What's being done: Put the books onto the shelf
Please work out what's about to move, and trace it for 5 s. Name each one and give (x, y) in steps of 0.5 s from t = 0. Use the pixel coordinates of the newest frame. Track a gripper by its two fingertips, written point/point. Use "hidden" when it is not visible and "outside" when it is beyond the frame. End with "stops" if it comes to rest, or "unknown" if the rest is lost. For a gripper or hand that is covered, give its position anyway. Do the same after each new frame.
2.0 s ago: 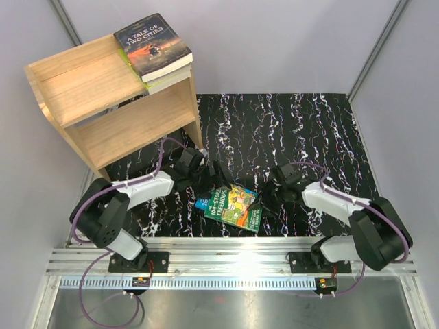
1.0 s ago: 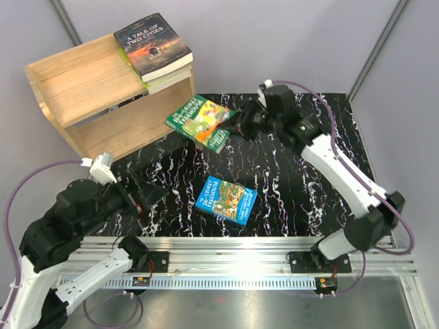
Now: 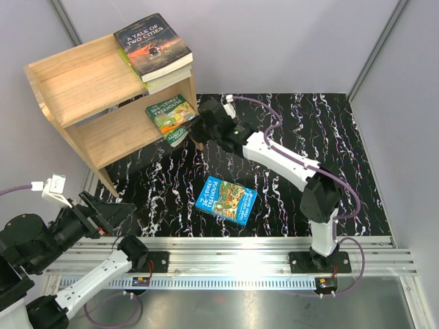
green Treehouse book: (172, 120) (166, 112) stops
blue Treehouse book: (226, 201) (226, 201) (226, 201) (226, 201) (226, 201) (224, 200) (226, 202) (231, 204) (236, 190) (247, 187) (251, 182)
robot's left gripper: (120, 209)/(135, 205) (120, 209)/(136, 207) (127, 210)/(146, 207) (167, 213)/(189, 210) (191, 205)/(213, 204) (196, 193)/(216, 190) (203, 191)/(223, 190) (209, 204)/(230, 204) (204, 191)/(226, 189) (195, 199)/(217, 195) (205, 200)/(226, 194)
robot's right gripper: (184, 126)/(187, 130) (181, 114)/(193, 130) (201, 123)/(218, 140) (242, 169)/(261, 181) (245, 205)/(265, 214) (231, 203)/(250, 211) (241, 208)/(243, 209) (253, 209)/(255, 210) (258, 189)/(260, 190) (271, 190)/(273, 192) (269, 185)/(271, 187)

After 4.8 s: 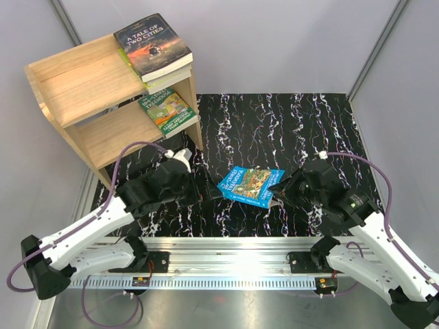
blue Treehouse book: (251, 186) (252, 177) (252, 176) (245, 176) (238, 177) (233, 177) (237, 172) (241, 168) (244, 169) (245, 179) (246, 189)
robot's left gripper: (201, 200)/(222, 194) (213, 196)/(231, 186) (221, 188)/(237, 174) (230, 183)/(237, 176) (232, 180)/(235, 178) (230, 180)/(233, 178) (234, 174)/(238, 172) (242, 168)/(245, 165) (240, 169)/(243, 166) (222, 173)/(228, 168) (162, 185)/(183, 181)
robot's right gripper: (271, 189)/(273, 191) (269, 182)/(271, 184) (269, 181)/(270, 184) (252, 185)/(253, 188) (262, 185)/(263, 204) (249, 182)/(254, 202) (245, 184)/(249, 204) (253, 176)/(253, 196) (256, 178)/(255, 183) (266, 184)/(266, 188) (263, 192)/(265, 196)

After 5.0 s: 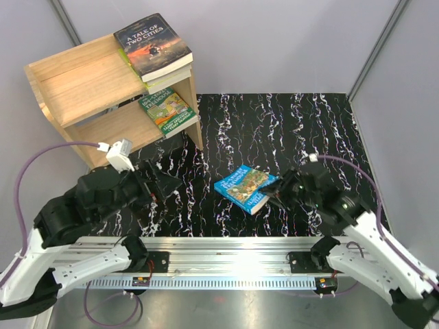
blue Treehouse book: (246, 189) (203, 157) (169, 129) (176, 115) (168, 108) (166, 108) stops
robot's left gripper: (160, 184)/(181, 180) (105, 153)/(129, 154) (108, 155)/(135, 156) (105, 158)/(132, 157) (106, 158)/(134, 159) (101, 166)/(127, 168) (100, 171)/(125, 175) (109, 181)/(133, 184) (113, 178)/(137, 177) (120, 177)/(145, 173) (124, 180)/(147, 174)
robot's right gripper: (260, 191)/(263, 194) (214, 161)/(217, 163) (183, 130)/(186, 132) (190, 120)/(193, 124) (177, 112)/(180, 117) (172, 107)/(182, 123) (183, 116)/(196, 136) (193, 135)/(193, 135) (194, 126)/(194, 126) stops

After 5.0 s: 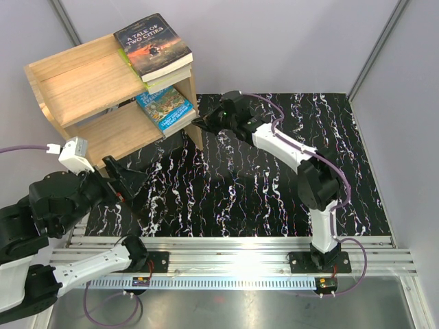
robot's left gripper: (123, 180)/(147, 174) (123, 181)/(147, 174) (134, 172)/(160, 172) (158, 156)/(184, 158) (129, 166)/(153, 160) (123, 164)/(145, 158) (129, 165)/(151, 162) stops
robot's right gripper: (194, 123)/(194, 123) (197, 134)/(197, 134) (225, 146)/(241, 155) (283, 160)/(303, 165) (287, 168)/(311, 175) (275, 169)/(298, 173) (269, 167)/(291, 170) (270, 173)/(294, 170) (297, 158)/(319, 161) (306, 154)/(327, 158) (304, 152)/(325, 154)

